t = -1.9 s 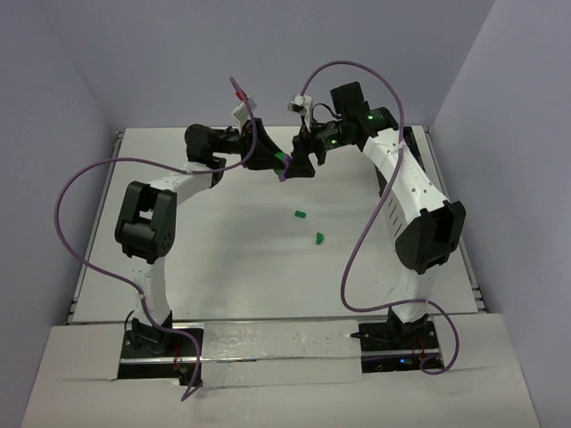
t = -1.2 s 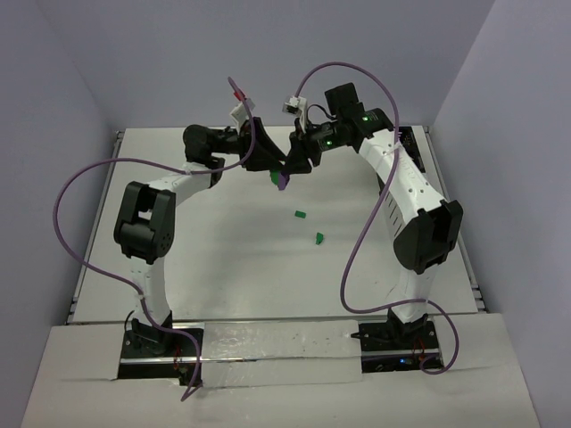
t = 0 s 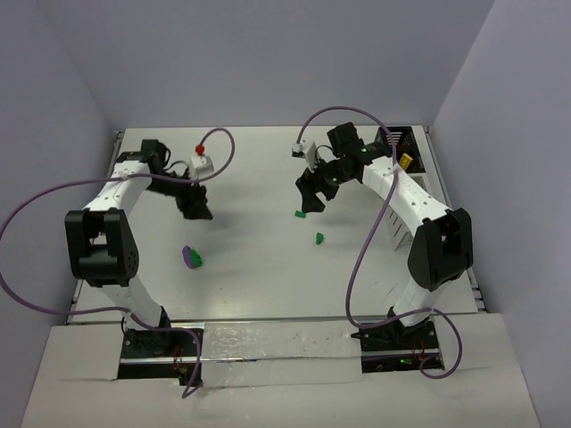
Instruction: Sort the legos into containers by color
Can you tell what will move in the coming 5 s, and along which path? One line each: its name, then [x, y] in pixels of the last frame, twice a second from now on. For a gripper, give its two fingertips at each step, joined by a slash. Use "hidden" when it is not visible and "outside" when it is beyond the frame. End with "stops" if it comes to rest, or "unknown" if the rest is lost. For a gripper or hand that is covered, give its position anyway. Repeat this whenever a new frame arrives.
purple curved lego: [187, 257] [187, 257] [187, 257] [189, 256] hidden hidden hidden hidden hidden [281, 181] [280, 159]
large green lego: [195, 259] [195, 259] [195, 259] [197, 257] hidden hidden hidden [286, 185] [287, 184] [291, 180] [290, 159]
robot's left gripper: [208, 202]/[213, 217] [190, 234]/[183, 261] [198, 240]/[186, 266] [199, 250]/[192, 263] [219, 231]/[212, 244] [269, 192]/[263, 206] [281, 178]/[278, 193] [286, 172]/[284, 188] [286, 173]/[284, 189] [286, 163]/[285, 195] [256, 128]/[266, 150]
robot's right gripper: [303, 210]/[313, 192] [311, 208]/[322, 191] [313, 208]/[325, 191] [314, 207]/[327, 190] [297, 198]/[309, 185] [284, 193]/[296, 186] [277, 194]/[289, 187] [280, 184]/[287, 182] [282, 180]/[286, 179] [285, 181]/[289, 180] [299, 147]/[303, 147]

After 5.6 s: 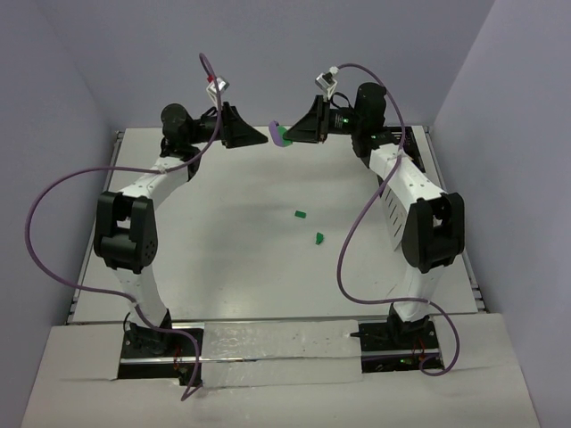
purple curved lego: [276, 134] [274, 138] [274, 141] [269, 144] [263, 148] [271, 150] [270, 145] [271, 145] [274, 139] [255, 118] [256, 117]
large green lego: [285, 136] [282, 140] [281, 143] [300, 140] [387, 158] [415, 179] [415, 183] [409, 191] [408, 193] hidden hidden
robot's left gripper: [267, 138]/[266, 138] [273, 138]/[271, 138] [274, 138]/[273, 138] [268, 143]/[267, 143] [258, 144]/[262, 147] [266, 146]/[272, 150] [265, 141]/[271, 146] [265, 141]/[271, 146] [272, 136]/[275, 138] [252, 119]/[252, 117] [253, 118]/[252, 116]
robot's right gripper: [284, 135]/[284, 137] [281, 140]/[282, 141] [279, 143]/[280, 144] [298, 140]/[300, 140] [379, 157]/[386, 155] [415, 182]/[424, 182] [413, 182]/[423, 181] [404, 183]/[425, 181] [335, 144]/[353, 134] [287, 136]/[302, 120] [259, 141]/[272, 121]

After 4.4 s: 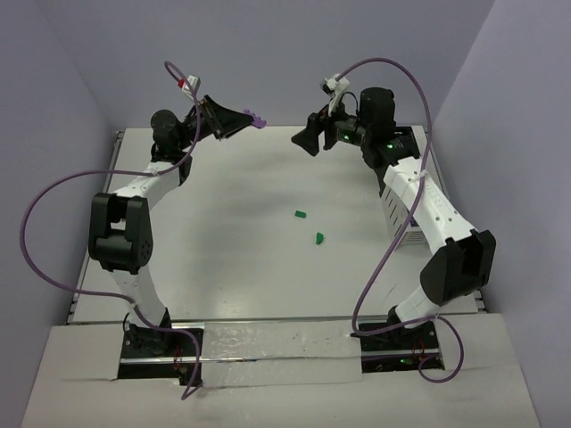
purple curved lego: [255, 119] [256, 117] [256, 120] [257, 120] [309, 134] [368, 159] [418, 190] [425, 196] [424, 207] [418, 219] [418, 220]
robot's left gripper: [252, 119]/[252, 116] [253, 117]/[252, 115] [254, 120]/[253, 118] [254, 120]/[253, 117] [252, 126]/[254, 120] [254, 128]/[272, 138] [266, 140]/[282, 156] [264, 143]/[280, 158] [263, 144]/[280, 159] [262, 144]/[279, 158] [228, 136]/[248, 139]
robot's right gripper: [292, 139]/[307, 123] [260, 143]/[273, 123] [252, 138]/[263, 118] [256, 127]/[261, 119] [279, 142]/[283, 134] [391, 183]/[396, 176] [427, 198]/[432, 192] [431, 201]/[435, 195] [429, 212]/[433, 205] [421, 210]/[430, 195] [336, 195]/[345, 180]

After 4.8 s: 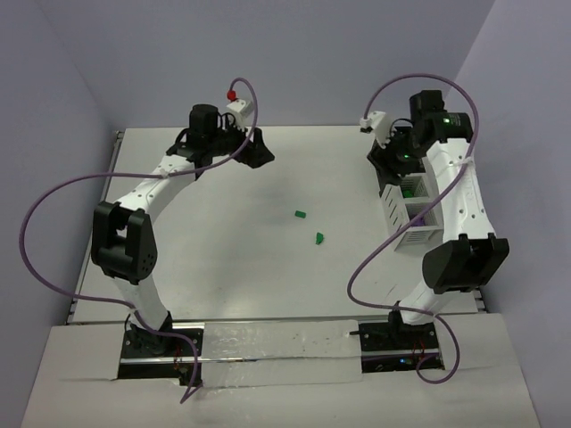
small flat green lego: [301, 214] [301, 214] [301, 214] [301, 214] [302, 212] hidden hidden [407, 190] hidden hidden hidden
robot's left gripper: [254, 146]/[273, 157] [205, 131]/[225, 131] [207, 135]/[227, 135] [208, 135]/[228, 135] [209, 134]/[228, 134] [234, 138]/[254, 143] [235, 134]/[255, 139] [235, 134]/[255, 139] [231, 134]/[251, 138] [222, 136]/[242, 140] [221, 138]/[242, 142]
robot's right gripper: [381, 182]/[391, 167] [297, 221]/[305, 206] [293, 214]/[300, 201] [296, 220]/[299, 211] [299, 216]/[300, 214] [371, 149]/[374, 147] [408, 173]/[411, 172] [404, 186]/[421, 181] [344, 190]/[361, 175] [310, 239]/[320, 218] [315, 244]/[323, 224]

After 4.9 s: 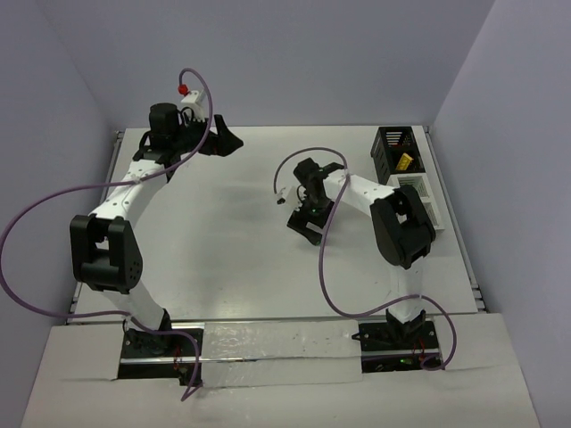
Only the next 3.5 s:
robot's left gripper: [222, 138]/[242, 142] [221, 138]/[241, 142] [221, 138]/[242, 142] [223, 138]/[243, 142] [234, 139]/[254, 145] [236, 135]/[257, 142] [235, 136]/[256, 142] [202, 134]/[227, 135]
robot's right gripper: [314, 244]/[323, 223] [315, 247]/[321, 231] [317, 244]/[321, 235] [314, 221]/[318, 213] [387, 171]/[396, 167] [410, 182]/[420, 180] [403, 188]/[428, 181] [327, 161]/[350, 148]

